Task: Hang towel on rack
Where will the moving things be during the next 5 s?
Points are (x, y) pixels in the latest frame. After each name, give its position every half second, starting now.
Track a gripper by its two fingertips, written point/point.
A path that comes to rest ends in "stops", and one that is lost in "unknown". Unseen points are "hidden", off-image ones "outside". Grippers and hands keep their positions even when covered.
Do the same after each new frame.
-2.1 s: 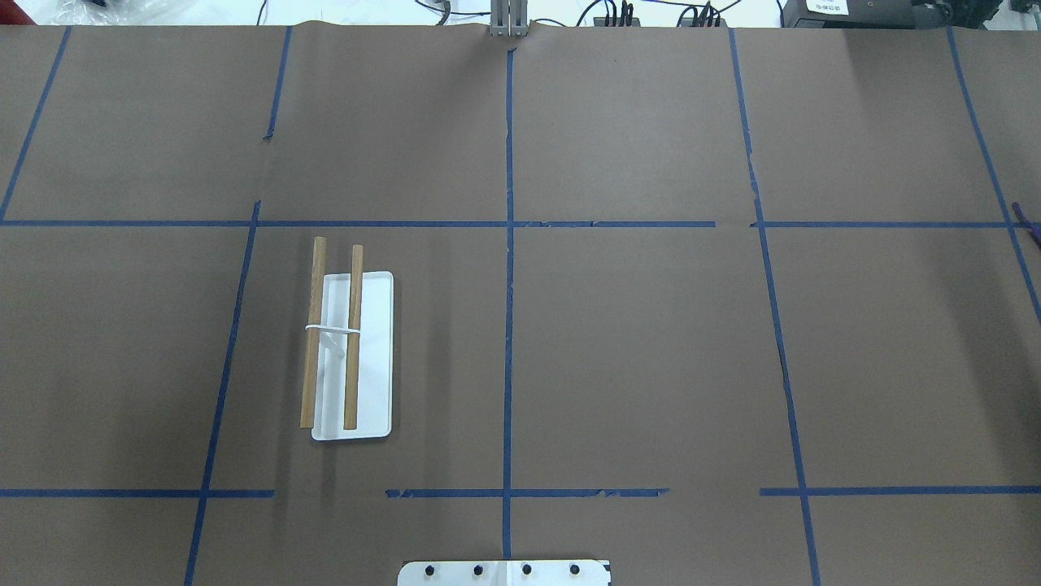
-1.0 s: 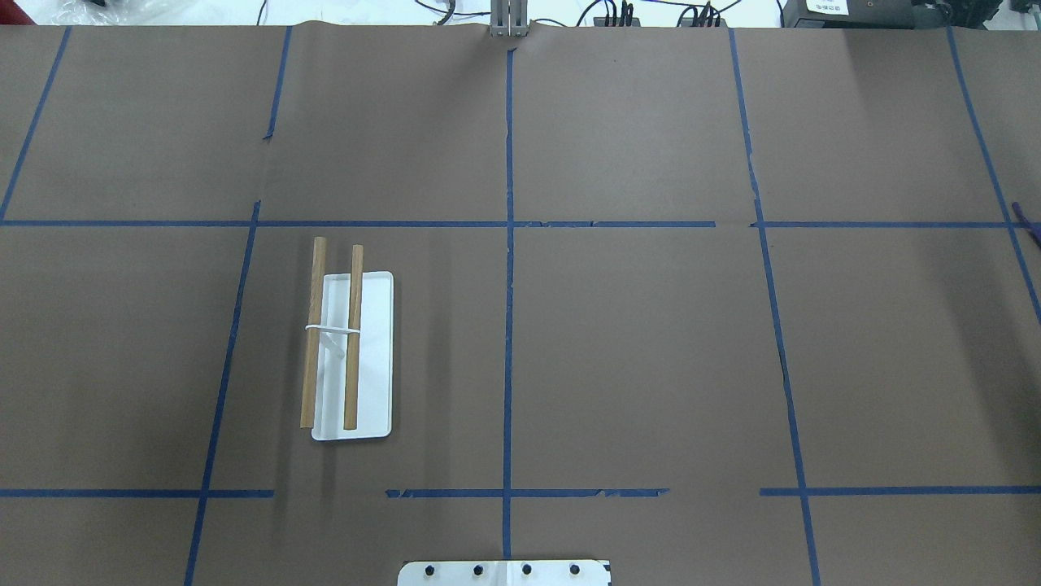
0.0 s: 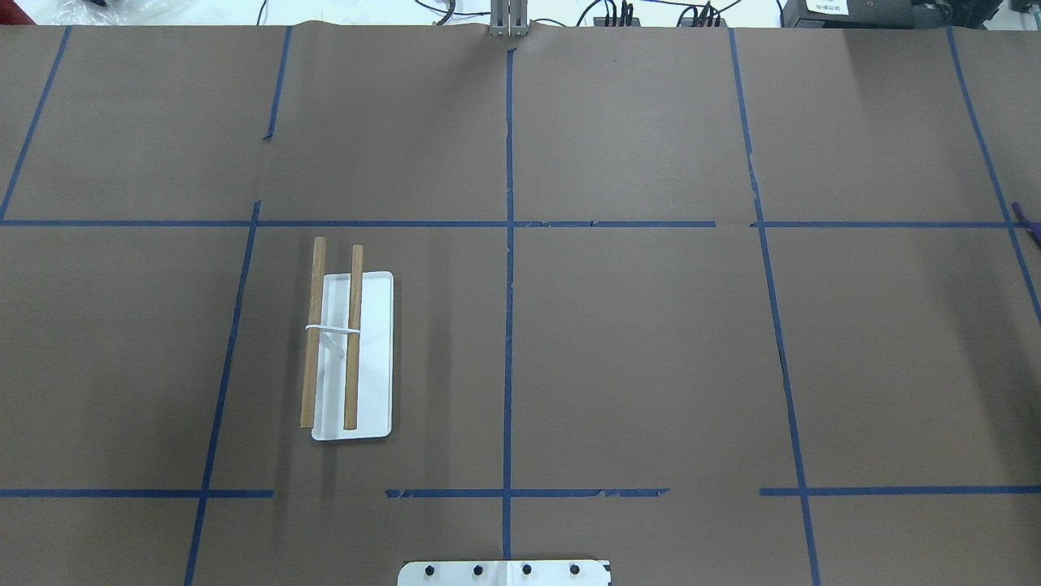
purple towel: (1030, 228) (1030, 228) (1030, 228) (1030, 228) (1030, 228) (1031, 220) (1036, 209) (1003, 287) (877, 245) (708, 230) (558, 257)
robot's left gripper: outside outside outside outside outside outside outside outside outside/(2, 127) (136, 142)/(194, 114) (286, 195)/(338, 144)
robot's right gripper: outside outside outside outside outside outside outside outside (948, 197)/(949, 198) (703, 163)/(704, 163) (531, 199)/(532, 200)

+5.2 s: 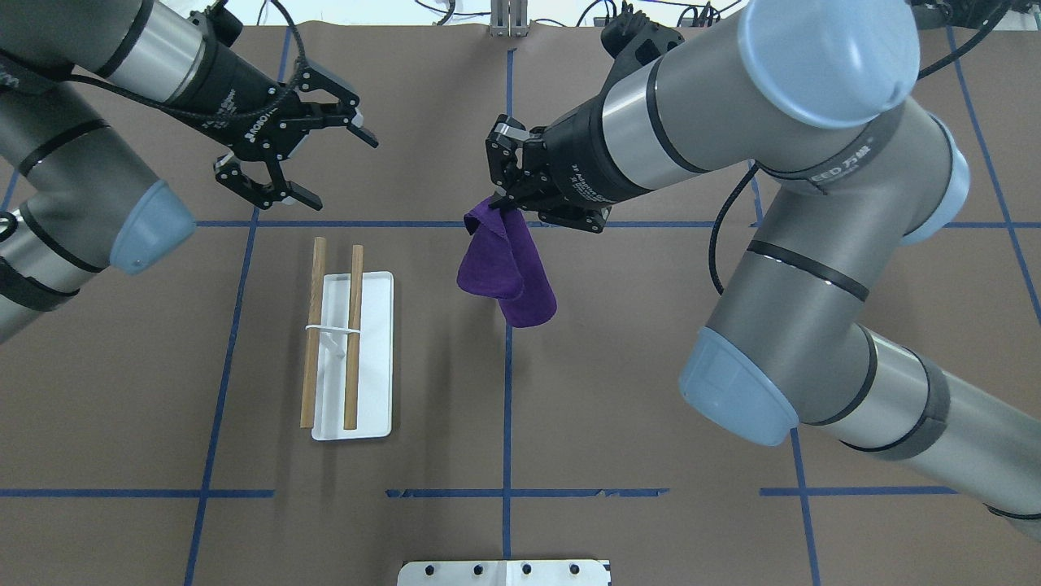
purple towel: (506, 267) (483, 266) (477, 265) (477, 265) (477, 266) (459, 279) (469, 287) (455, 307) (390, 327) (334, 321) (299, 313)
robot's left gripper: (322, 202)/(372, 146) (392, 214)/(440, 154) (415, 225)/(460, 169) (426, 223)/(462, 177) (451, 208)/(452, 206) (451, 208)/(452, 207) (463, 209)/(464, 208) (443, 235)/(444, 234) (307, 274)/(307, 273) (206, 277)/(207, 277) (165, 277)/(166, 277)
robot's right gripper: (500, 202)/(501, 203) (464, 198)/(465, 199) (461, 197)/(462, 197) (460, 197)/(461, 197) (460, 197)/(461, 197) (464, 196)/(472, 202) (538, 202)/(598, 246) (631, 214)/(695, 254) (655, 214)/(719, 251) stops

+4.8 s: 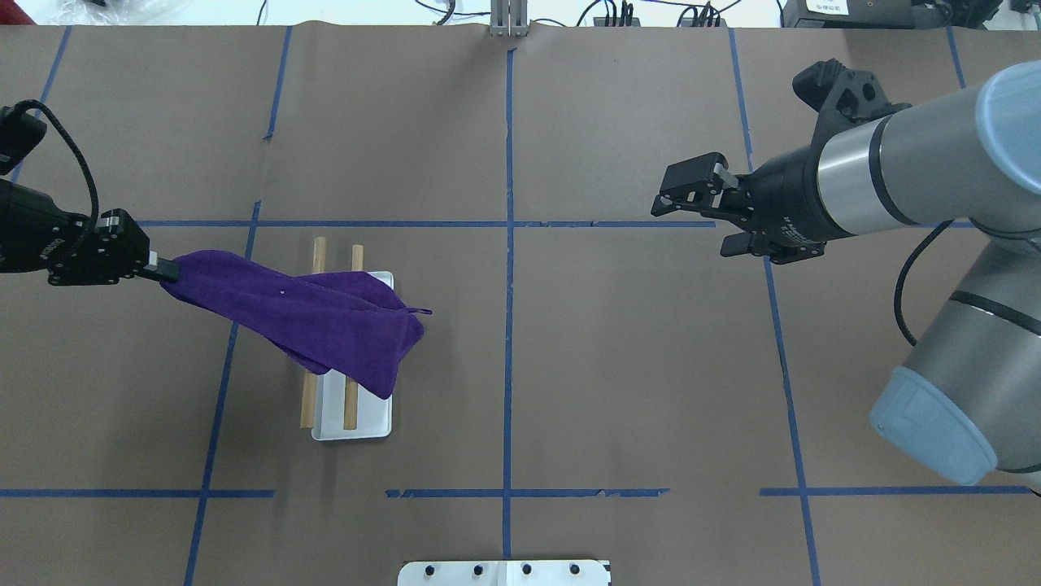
purple towel: (309, 314) (327, 320) (353, 327) stops
robot's left gripper: (179, 275)/(180, 275) (160, 279)/(162, 277) (125, 289)/(164, 267) (52, 255)/(95, 248) outside outside outside outside outside outside outside
robot's right gripper: (658, 209)/(721, 246) (656, 208)/(719, 246) (665, 205)/(728, 242) (802, 204)/(867, 223) (1026, 207)/outside outside outside outside outside stops

